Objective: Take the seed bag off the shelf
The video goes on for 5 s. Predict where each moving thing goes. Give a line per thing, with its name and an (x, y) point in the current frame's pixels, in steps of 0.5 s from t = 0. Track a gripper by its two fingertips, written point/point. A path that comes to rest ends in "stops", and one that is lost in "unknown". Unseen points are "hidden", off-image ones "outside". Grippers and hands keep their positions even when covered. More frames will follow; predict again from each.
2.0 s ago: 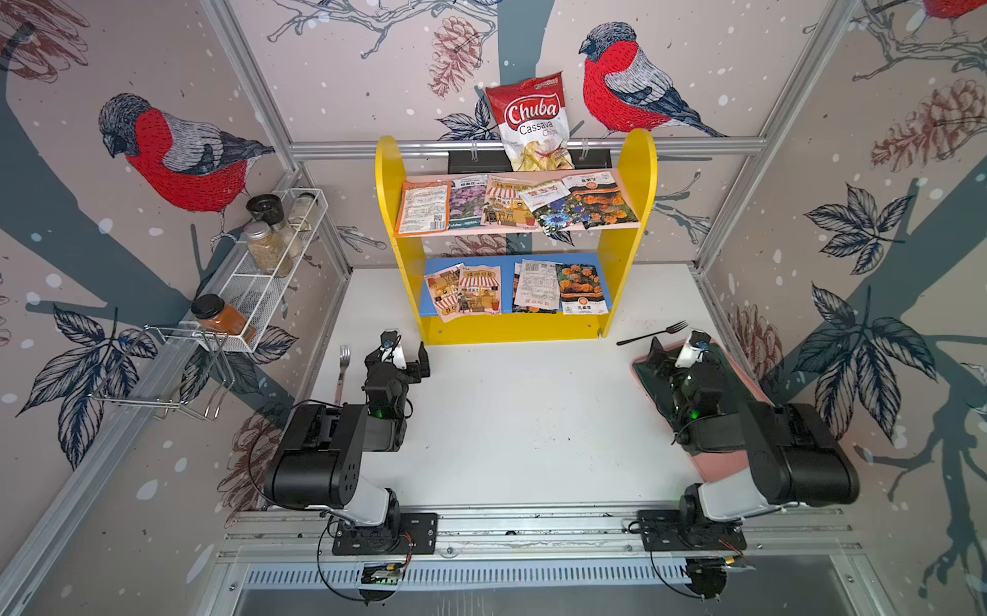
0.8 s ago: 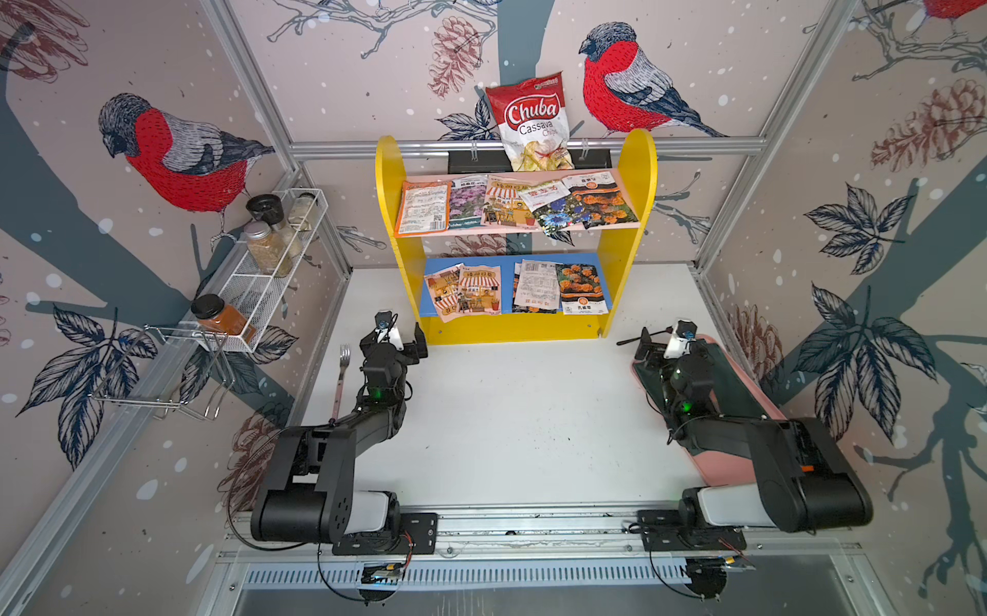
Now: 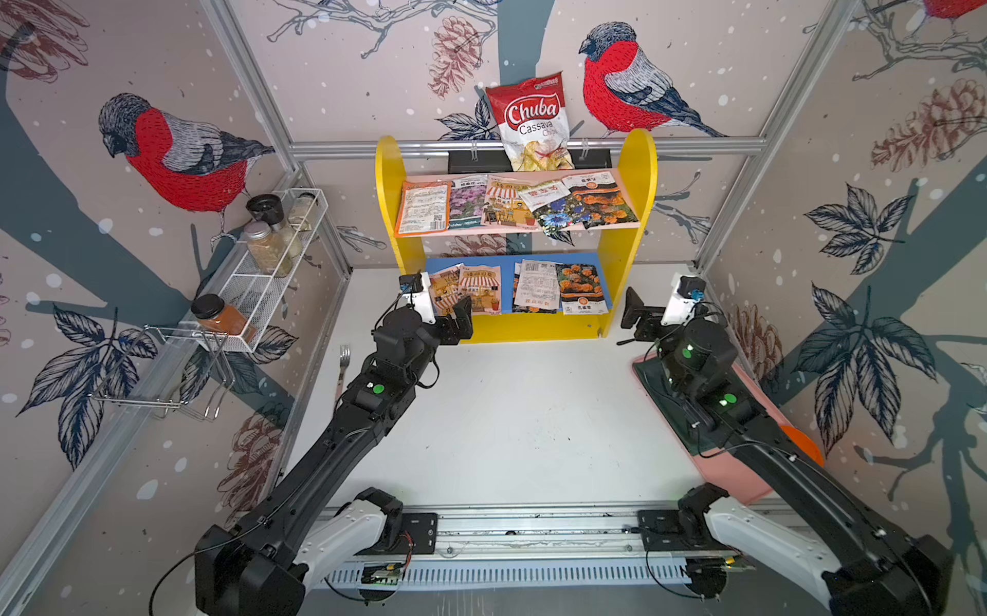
robot's left gripper: (429, 300)/(469, 298) (457, 275)/(492, 273) (450, 259)/(473, 239) (428, 262)/(446, 235) (418, 262)/(430, 235) (415, 250)/(422, 228) (415, 242)/(420, 223) (413, 238)/(416, 225) (414, 237)/(416, 227) (412, 231)/(414, 217) (413, 227)/(414, 220)
robot's right gripper: (629, 290)/(676, 292) (614, 263)/(659, 257) (595, 255)/(635, 249) (590, 251)/(629, 244) (591, 261)/(629, 254) (592, 264)/(630, 257) (593, 267)/(631, 259) (593, 272)/(630, 264) stops

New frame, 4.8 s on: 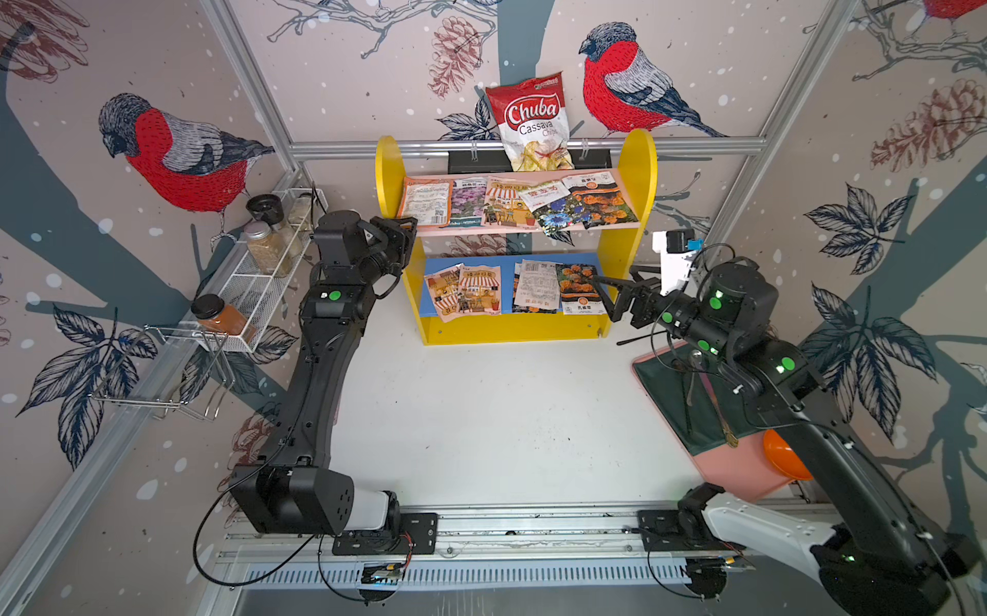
orange-bordered seed bag: (424, 205) (424, 205) (426, 207) (431, 215) (435, 223) (437, 226) (438, 224) (439, 222) (450, 230) (466, 259) (470, 316)
robot's left gripper: (413, 228)/(415, 219) (413, 225)/(413, 223) (415, 230)/(415, 228) (416, 240)/(416, 239) (420, 252)/(420, 251) (421, 257)/(421, 255) (421, 257)/(421, 256) (421, 257)/(421, 254) (422, 269)/(431, 241) (418, 277)/(445, 264) (396, 310)/(434, 305)
robot's right gripper: (593, 279)/(629, 269) (592, 281)/(627, 271) (562, 289)/(589, 275) (504, 277)/(519, 274) (473, 251)/(481, 257) (454, 239)/(459, 247) (451, 240)/(453, 244) (450, 241)/(451, 242) (457, 245)/(457, 246) (485, 276)/(485, 276) (491, 334)/(492, 334)

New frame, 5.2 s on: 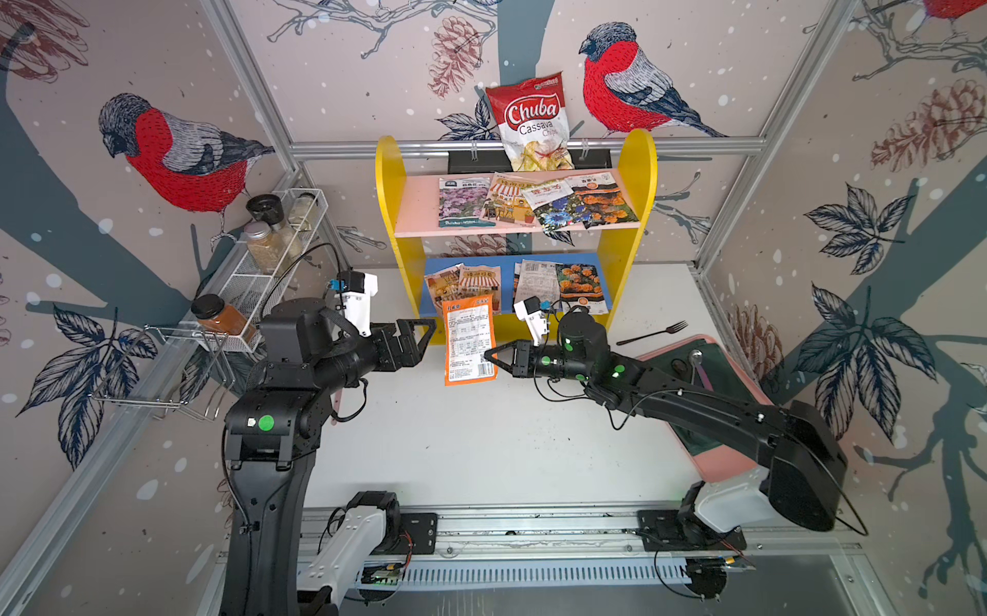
orange-bordered seed bag: (469, 340) (453, 360) (451, 370) (451, 375) stops
robot's left gripper: (397, 326)/(434, 324) (408, 352)/(441, 358) (409, 363)/(442, 371) (407, 374)/(440, 381) (407, 378)/(440, 385) (407, 379)/(440, 386) (409, 378)/(441, 384) (415, 351)/(444, 351) (414, 288)/(440, 276) (425, 228)/(450, 211) (431, 212)/(458, 195)
robot's right gripper: (485, 355)/(486, 355) (467, 372)/(468, 372) (459, 376)/(461, 377) (462, 380)/(463, 381) (460, 382)/(461, 383) (456, 381)/(465, 386) (462, 372)/(483, 377) (472, 367)/(500, 367) (532, 335)/(557, 324) (574, 326)/(604, 316) (590, 328)/(621, 318)

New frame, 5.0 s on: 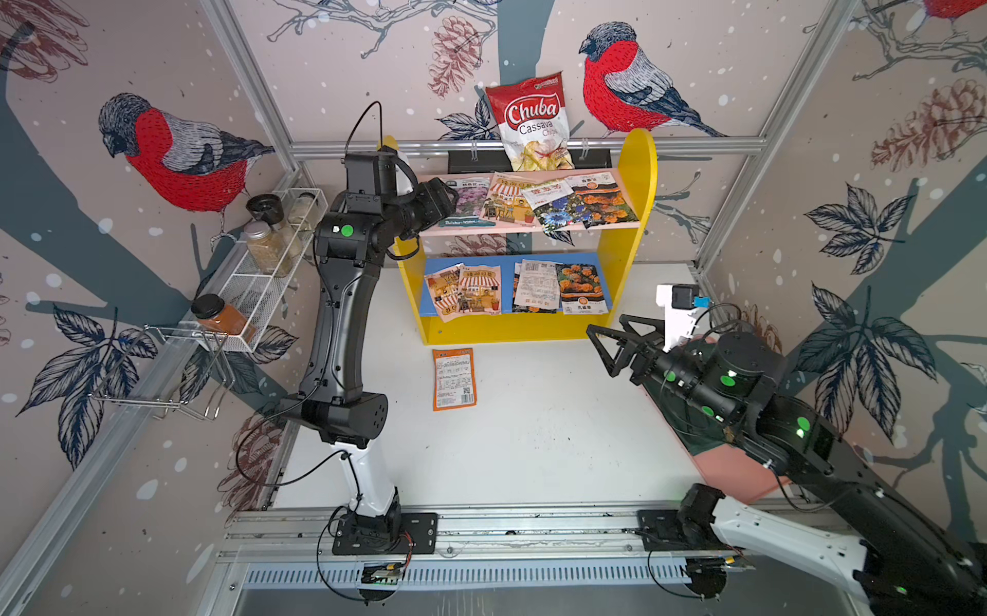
robot's left gripper: (431, 212)/(458, 195) (436, 215)/(459, 200) (444, 213)/(463, 200) (449, 213)/(455, 207) (453, 212)/(454, 211) (450, 218)/(453, 215) (450, 222)/(457, 215) (458, 221)/(466, 213) (461, 220)/(469, 210) (464, 225)/(472, 207) (467, 230)/(473, 211)
robot's right gripper: (590, 328)/(621, 318) (600, 329)/(631, 319) (605, 331)/(636, 321) (606, 335)/(636, 325) (604, 337)/(635, 328) (598, 336)/(628, 327) (598, 338)/(628, 328) (600, 340)/(630, 330) stops

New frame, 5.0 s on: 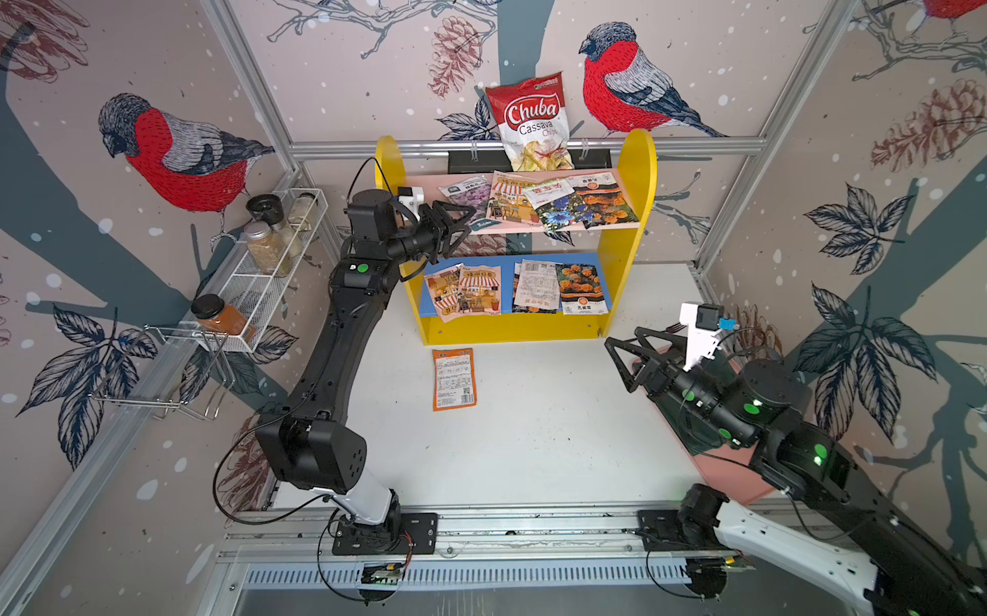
robot's left gripper: (467, 230)/(473, 211) (466, 244)/(471, 225) (467, 243)/(472, 223) (465, 251)/(469, 230) (466, 238)/(470, 216) (472, 232)/(476, 213) (474, 227)/(477, 211) (475, 225)/(478, 212) (475, 221)/(476, 218) (474, 219)/(474, 218) (468, 233)/(468, 232)
robot's right gripper: (606, 340)/(635, 330) (603, 341)/(631, 331) (603, 342)/(631, 332) (604, 343)/(632, 332) (604, 342)/(632, 332) (607, 343)/(634, 332) (609, 343)/(636, 332) (611, 343)/(638, 332) (610, 344)/(637, 334) (605, 344)/(632, 334) (566, 317)/(590, 308)

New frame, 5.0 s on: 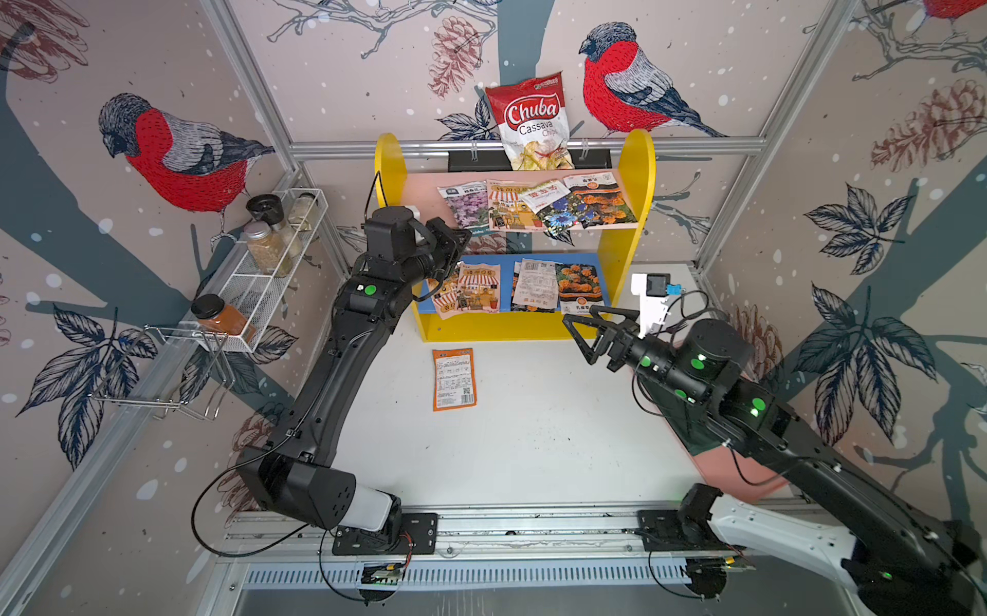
purple flower seed bag: (470, 206) (453, 209) (453, 208) (452, 209) (450, 209) (450, 209) (449, 209) (448, 210) (445, 225) (454, 248) (475, 282)
robot's left gripper: (468, 233)/(468, 232) (447, 237)/(448, 236) (447, 242)/(447, 241) (443, 243)/(443, 241) (442, 244)/(442, 242) (441, 245)/(442, 244) (441, 247)/(442, 246) (439, 250)/(444, 238) (428, 262)/(445, 230) (415, 258)/(440, 232) (397, 277)/(435, 266)
robot's right gripper: (566, 317)/(590, 308) (541, 284)/(558, 282) (513, 260)/(523, 268) (493, 230)/(502, 241) (479, 229)/(486, 238) (476, 227)/(479, 232) (476, 230)/(477, 231) (475, 230)/(476, 231) (473, 240)/(474, 241) (477, 257)/(477, 257) (507, 317)/(508, 318)

